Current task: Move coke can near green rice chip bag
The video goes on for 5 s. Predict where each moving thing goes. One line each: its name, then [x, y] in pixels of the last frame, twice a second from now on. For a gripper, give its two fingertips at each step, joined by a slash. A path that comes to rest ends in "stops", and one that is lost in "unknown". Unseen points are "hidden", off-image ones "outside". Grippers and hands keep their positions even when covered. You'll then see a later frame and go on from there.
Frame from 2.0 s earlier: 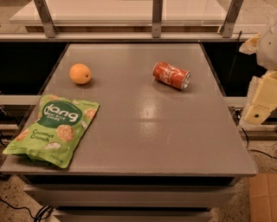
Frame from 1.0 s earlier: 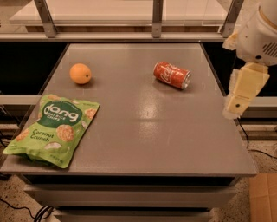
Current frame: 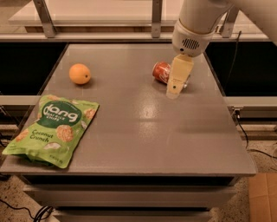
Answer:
red coke can: [172, 75] [172, 75] [172, 75] [172, 75] [172, 75] [172, 75] [172, 75] [171, 76] [171, 78] [169, 73] [166, 70]
robot gripper: [172, 96]/[176, 42] [169, 95]/[175, 43] [164, 93]/[173, 45] [156, 90]/[166, 46] [152, 89]/[163, 48] [152, 90]/[163, 51] [156, 92]/[167, 55] [160, 91]/[169, 60] [164, 87]/[170, 67] [163, 83]/[168, 63] [160, 80]/[165, 60]

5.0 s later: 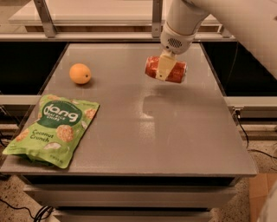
red coke can: [166, 70] [158, 74] [151, 80] [143, 87] [136, 94] [124, 105] [112, 114] [99, 121] [88, 125] [86, 125] [85, 125]
green rice chip bag: [54, 130] [54, 130] [54, 130] [54, 130] [54, 130] [54, 130] [54, 130] [54, 130] [53, 131] [51, 130] [48, 130]
robot gripper: [160, 80]/[165, 60] [153, 85]/[158, 64] [147, 92]/[150, 69] [141, 99]/[142, 77] [134, 107]/[135, 84] [125, 118]/[121, 94] [114, 128]/[108, 104] [102, 135]/[94, 110] [93, 139]/[83, 115] [92, 139]/[81, 115] [91, 138]/[80, 115]

